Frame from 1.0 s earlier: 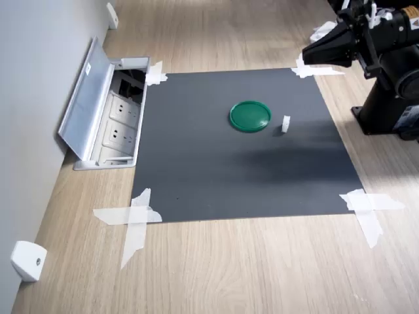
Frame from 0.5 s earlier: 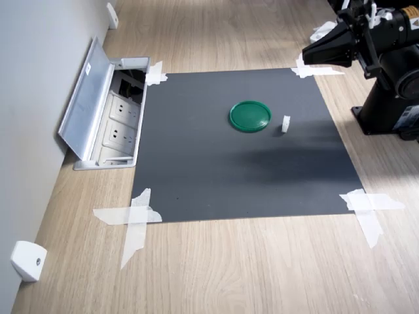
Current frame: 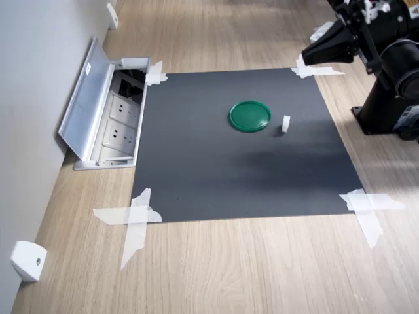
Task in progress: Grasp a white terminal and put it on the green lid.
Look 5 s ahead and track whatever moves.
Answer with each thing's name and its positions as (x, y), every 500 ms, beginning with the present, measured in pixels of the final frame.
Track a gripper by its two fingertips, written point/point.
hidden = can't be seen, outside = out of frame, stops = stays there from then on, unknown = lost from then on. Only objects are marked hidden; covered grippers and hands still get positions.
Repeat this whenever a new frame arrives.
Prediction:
black robot gripper: (302, 56)/(304, 61) (280, 45)/(283, 49) (295, 73)/(301, 76) (304, 86)/(322, 90) (288, 94)/(321, 100) (275, 107)/(307, 112) (272, 114)/(303, 119) (271, 121)/(300, 125) (270, 128)/(298, 131) (276, 129)/(293, 131) (277, 124)/(286, 125)

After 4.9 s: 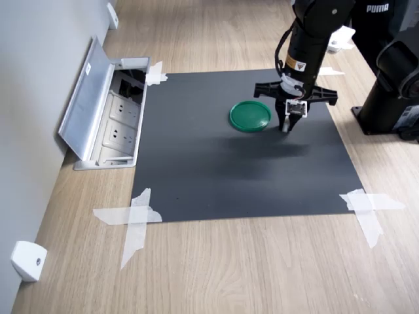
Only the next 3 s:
white terminal: (286, 124) (269, 94) (258, 95) (253, 105) stops
black robot gripper: (281, 130)/(289, 131) (262, 101)/(272, 102) (253, 101)/(262, 103) (248, 109)/(257, 112) (252, 84)/(259, 87) (257, 51)/(262, 55) (262, 17)/(265, 22)

